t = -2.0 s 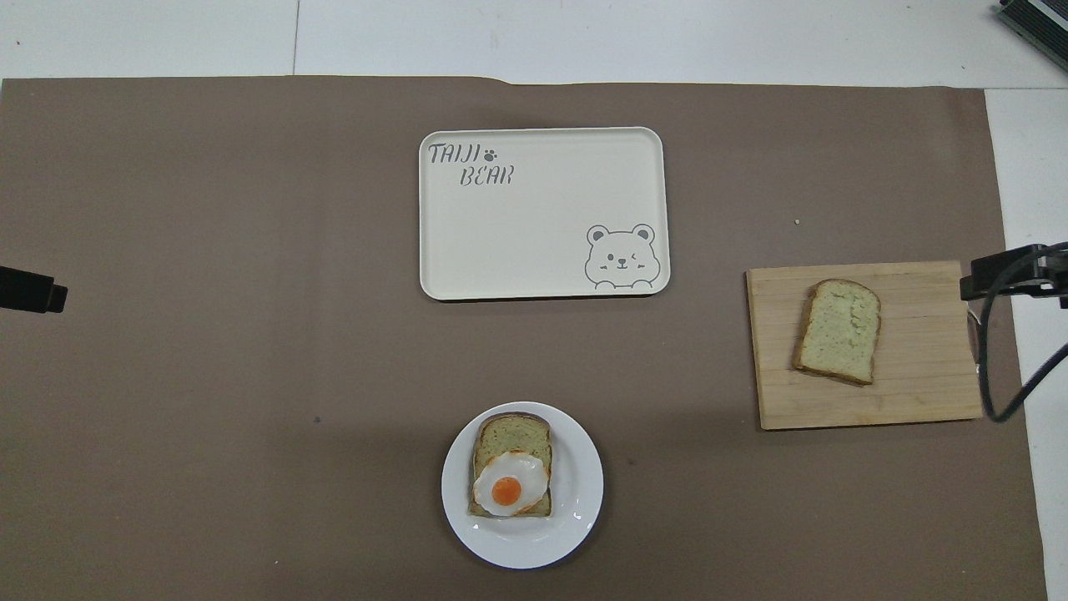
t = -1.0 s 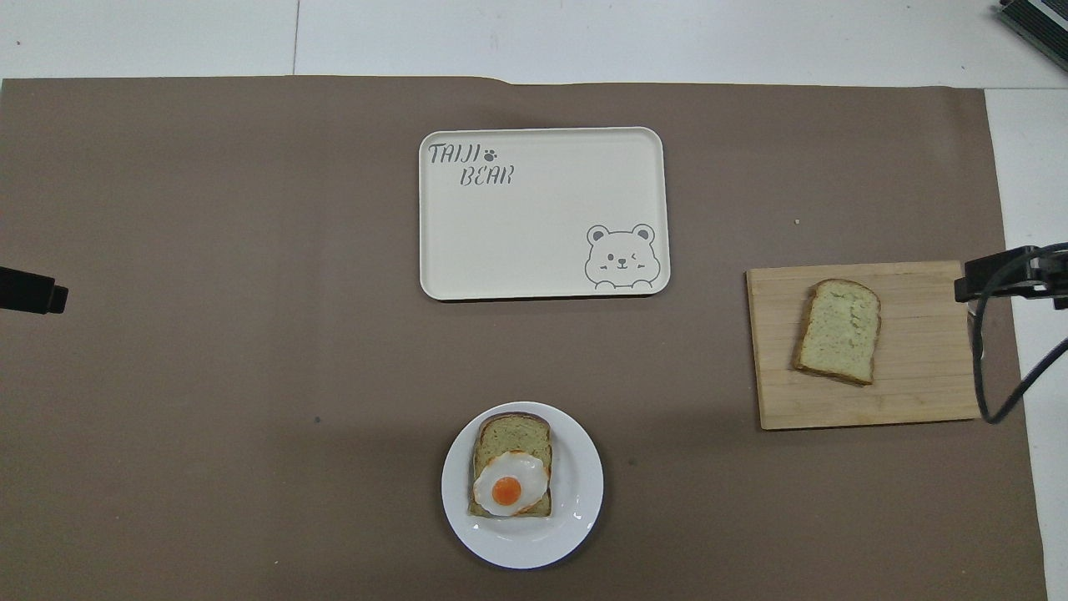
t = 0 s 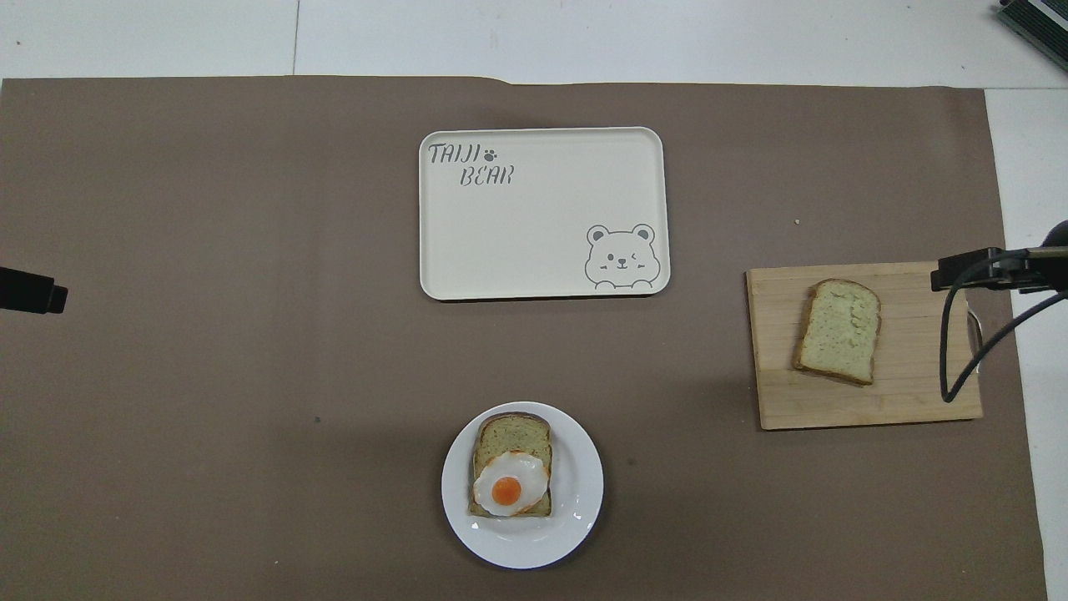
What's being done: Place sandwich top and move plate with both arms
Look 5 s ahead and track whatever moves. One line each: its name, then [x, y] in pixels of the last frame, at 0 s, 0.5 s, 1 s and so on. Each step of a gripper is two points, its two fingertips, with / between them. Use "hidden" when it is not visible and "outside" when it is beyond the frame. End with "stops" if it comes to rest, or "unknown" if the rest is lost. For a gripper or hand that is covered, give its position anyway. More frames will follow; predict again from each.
plain bread slice: [838, 331] [838, 331] [838, 331] [838, 331] [838, 331] [842, 330] [846, 328] [833, 311] [755, 317] [652, 351] [561, 399]
robot's right gripper: [1020, 283]/[937, 280] [980, 297]/[907, 293] [938, 312]/[874, 304] [912, 325]/[862, 315] [897, 339]/[859, 330] [874, 336]/[866, 334] [878, 331]/[875, 330] [876, 312]/[872, 311] [791, 311]/[788, 311] [687, 343]/[683, 342] [591, 396]/[587, 396]

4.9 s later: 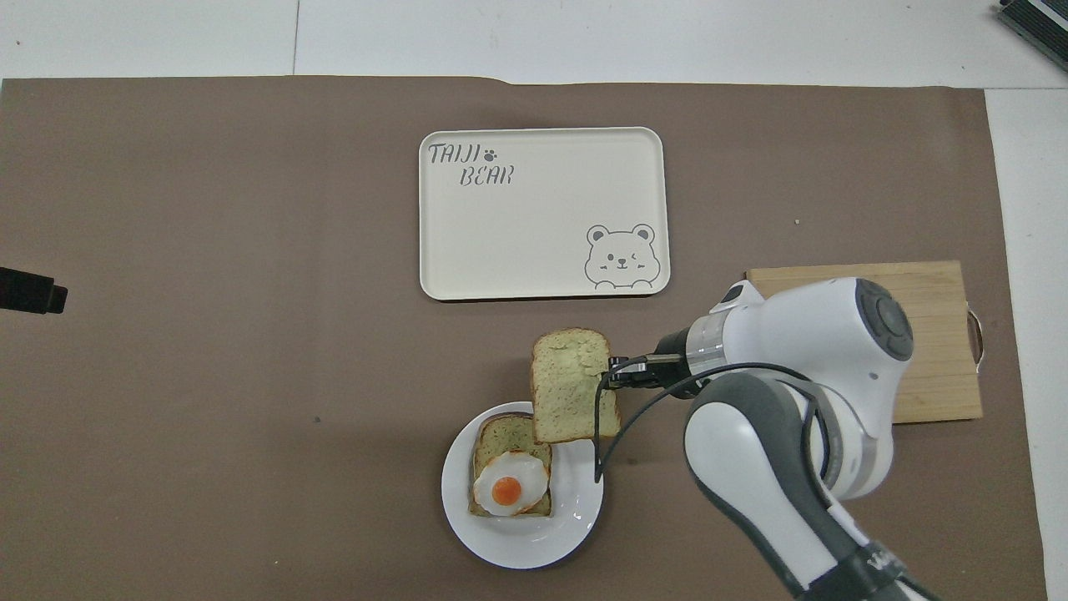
plain bread slice: [574, 386] [517, 446] [519, 474] stops
robot's left gripper: [52, 294]/outside [52, 294]/outside [52, 294]/outside [52, 294]/outside [52, 294]/outside [53, 295]/outside [134, 326]/[48, 314] [255, 384]/[188, 373] [394, 409]/[340, 402] [439, 455]/[401, 449] [462, 463]/[433, 459]
robot's right gripper: [607, 381]/[604, 381] [552, 443]/[548, 443] [553, 469]/[549, 469] [561, 457]/[525, 450] [604, 389]/[548, 378] [711, 302]/[650, 291] [878, 269]/[802, 268] [1017, 298]/[925, 295] [1034, 303]/[940, 300] stops

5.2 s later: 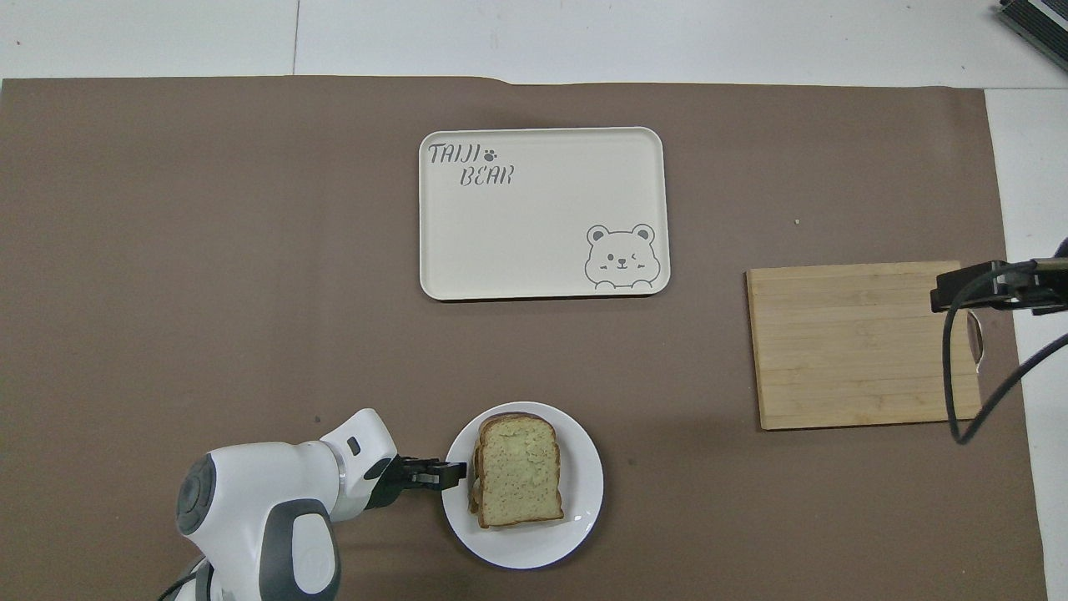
plain bread slice: [521, 472] [529, 463] [519, 427] [489, 385] [465, 263] [499, 191] [528, 173] stops
round white plate: [522, 484] [529, 480] [518, 447] [489, 405] [473, 283] [505, 211] [532, 191] stops
bread slice with egg topping: [511, 466] [519, 462] [506, 431] [478, 389] [461, 271] [494, 201] [522, 181] stops
robot's left gripper: [468, 465]/[441, 462] [465, 463]/[460, 462] [453, 432]/[450, 432] [416, 391]/[415, 391] [385, 273]/[384, 274] [442, 216]/[441, 217] [469, 192]/[468, 194] [471, 185]/[463, 191] [439, 149]/[408, 167] [365, 96]/[327, 114] [292, 91]/[249, 102]

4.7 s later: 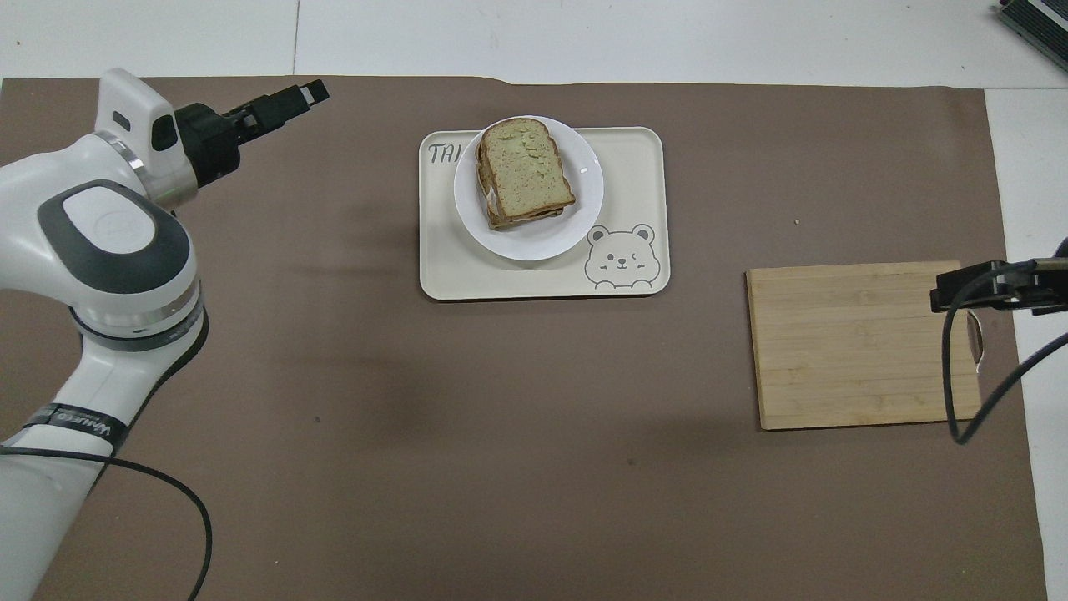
robot's left gripper: [324, 81]/[286, 100] [292, 91]/[249, 102] [292, 91]/[249, 102] [285, 116]/[236, 113] [285, 116]/[236, 113] [289, 131]/[239, 120] [292, 146]/[236, 142] [290, 155]/[234, 152] [201, 193]/[132, 179] [110, 225]/[23, 202] [30, 263]/outside

